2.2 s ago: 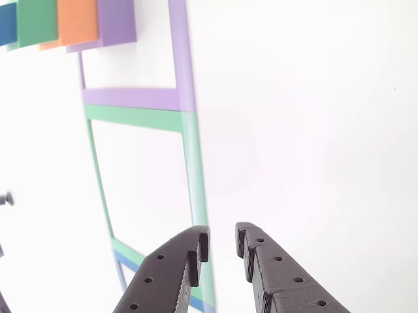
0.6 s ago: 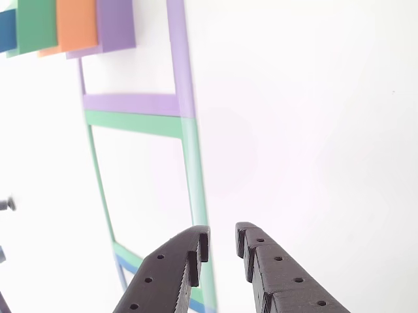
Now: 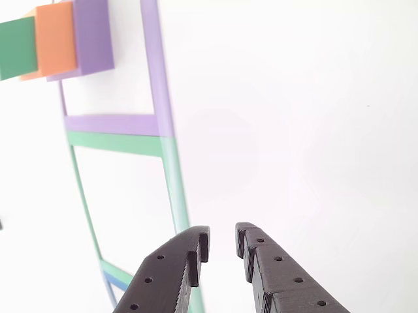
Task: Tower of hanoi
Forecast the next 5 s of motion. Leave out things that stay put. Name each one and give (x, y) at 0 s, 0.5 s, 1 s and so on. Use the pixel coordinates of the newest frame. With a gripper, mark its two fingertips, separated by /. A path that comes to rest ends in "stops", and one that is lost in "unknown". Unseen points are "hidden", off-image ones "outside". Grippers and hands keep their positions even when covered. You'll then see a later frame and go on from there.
small blue cube: hidden (236, 41) (286, 169) (231, 215) (216, 214) (210, 224) (155, 226) (129, 222) (155, 210) (168, 240) (190, 243)
green block: (13, 50) (263, 48) (294, 185) (234, 232) (217, 236) (212, 246) (159, 250) (137, 253) (161, 245) (174, 272) (193, 275)
black robot gripper: (205, 230)/(240, 226) (205, 230)/(240, 226) (205, 230)/(240, 226) (205, 229)/(240, 226) (204, 229)/(240, 226) (117, 228)/(240, 226) (46, 237)/(240, 226) (36, 239)/(240, 226) (37, 239)/(240, 226) (45, 237)/(240, 226) (68, 232)/(240, 226)

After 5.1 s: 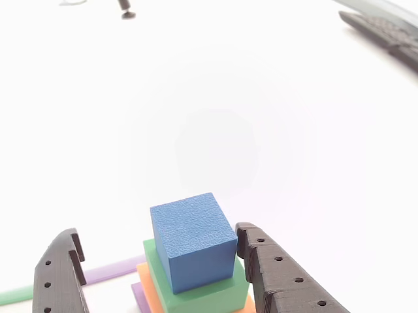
small blue cube: (194, 243) (204, 250) (206, 248) stops
green block: (197, 275) (210, 286) (216, 290) (254, 307) (291, 220) (332, 207) (370, 198) (404, 192) (417, 150) (417, 143) hidden
black robot gripper: (72, 231)/(240, 226) (155, 226)/(240, 226) (165, 227)/(242, 226) stops

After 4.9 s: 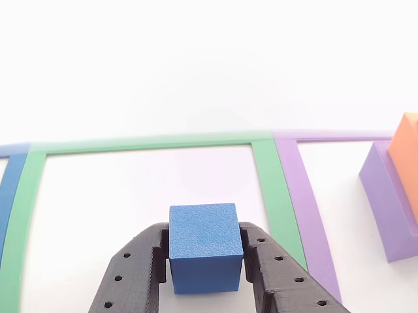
small blue cube: (206, 248) (205, 239) (204, 239) hidden (146, 166) (103, 148) (65, 197) hidden hidden hidden hidden
green block: hidden hidden hidden (378, 231) (280, 119) (218, 79) (165, 127) (143, 206) (138, 237) (167, 221) (176, 247)
black robot gripper: (165, 227)/(242, 226) (159, 226)/(242, 226) (111, 228)/(241, 226) (160, 227)/(240, 226) (202, 229)/(240, 226) (104, 229)/(240, 226) (36, 239)/(240, 226) (27, 241)/(240, 226) (32, 240)/(240, 226) (44, 237)/(240, 226) (53, 235)/(240, 226)

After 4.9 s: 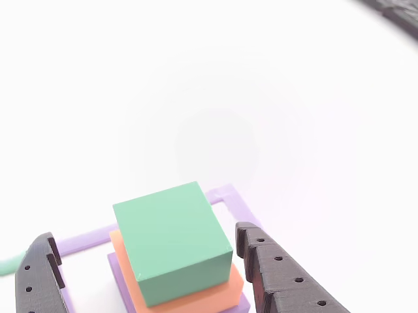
small blue cube: hidden hidden hidden hidden hidden hidden hidden (265, 193) (316, 215) (382, 273) hidden
green block: (173, 244) (187, 259) (192, 258) (193, 252) stops
black robot gripper: (48, 236)/(240, 226) (73, 232)/(240, 226) (93, 229)/(240, 226) (119, 227)/(241, 226) (138, 226)/(242, 226) stops

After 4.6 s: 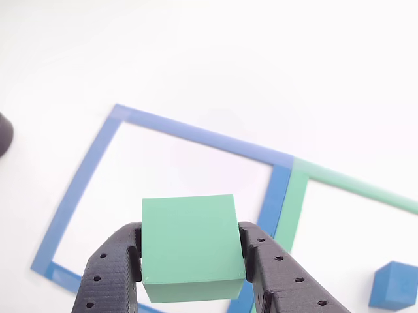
small blue cube: (395, 286) hidden hidden hidden hidden hidden (201, 170) (146, 199) (137, 232) (149, 250) (182, 248)
green block: (193, 248) (193, 248) (190, 254) (179, 281) (150, 285) (100, 232) (49, 179) (0, 222) hidden hidden hidden
black robot gripper: (138, 226)/(242, 226) (138, 226)/(242, 226) (126, 227)/(241, 226) (97, 229)/(240, 226) (92, 230)/(240, 226) (114, 228)/(240, 226) (137, 226)/(240, 226) (50, 236)/(240, 226) (50, 236)/(240, 226) (55, 234)/(240, 226) (98, 230)/(240, 226)

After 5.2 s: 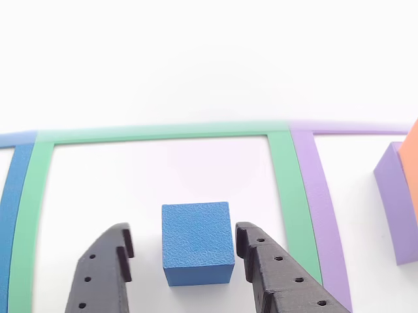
green block: hidden hidden (8, 282) (75, 216) (142, 150) (173, 184) (188, 247) (198, 270) (203, 273) (206, 273) hidden
black robot gripper: (125, 227)/(240, 226) (145, 227)/(241, 226) (165, 227)/(242, 226) (165, 227)/(242, 226) (165, 227)/(242, 226) (165, 227)/(242, 226) (165, 227)/(242, 226) (165, 227)/(242, 226) (165, 227)/(242, 226) (165, 227)/(242, 226) (171, 227)/(241, 226)

